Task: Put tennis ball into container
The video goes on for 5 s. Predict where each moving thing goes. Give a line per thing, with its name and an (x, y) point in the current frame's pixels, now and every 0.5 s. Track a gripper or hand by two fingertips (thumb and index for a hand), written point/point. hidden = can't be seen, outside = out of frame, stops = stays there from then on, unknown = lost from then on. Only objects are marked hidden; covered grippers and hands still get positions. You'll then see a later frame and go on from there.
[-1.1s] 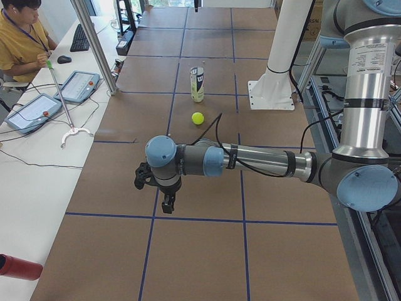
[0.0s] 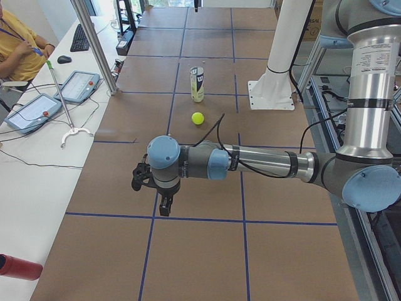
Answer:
yellow tennis ball: (198, 119) hidden hidden hidden hidden (198, 119) (197, 114) (196, 110) (195, 99) (195, 81) (195, 63)
left gripper: (164, 215)/(167, 206) (173, 178)/(173, 171) (182, 140)/(180, 135) (188, 129)/(186, 124) (195, 126)/(191, 120) (201, 122)/(196, 116) (200, 118)/(195, 112) (199, 114)/(194, 108) (199, 103)/(193, 97) (200, 85)/(192, 79) (200, 67)/(192, 61)
hand on the left: (29, 43)/(32, 46) (27, 40)/(30, 44) (25, 38)/(29, 41) (24, 37)/(27, 40) (22, 36)/(26, 39) (21, 35)/(25, 38) stops
hand on the right: (45, 51)/(44, 55) (41, 49)/(40, 53) (38, 46)/(35, 50) (37, 46)/(34, 50) (37, 46)/(34, 50) (37, 46)/(34, 50) (36, 45)/(34, 48) (35, 44)/(33, 47) (34, 43)/(32, 46) stops

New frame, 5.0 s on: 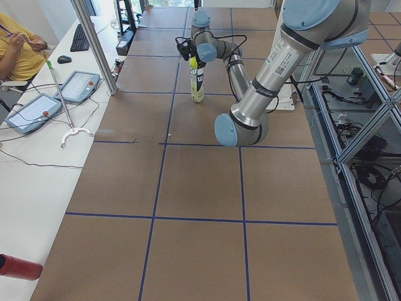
yellow tennis ball: (195, 62) (195, 63) (196, 70) (197, 73) stops
left gripper: (200, 66)/(192, 61) (200, 68)/(192, 62) (201, 70)/(191, 62) (193, 88)/(185, 80) (175, 124)/(173, 117) (162, 164)/(164, 156) (160, 214)/(164, 204) (161, 234)/(164, 224) (162, 235)/(166, 225) (163, 234)/(167, 224) (165, 220)/(168, 211)

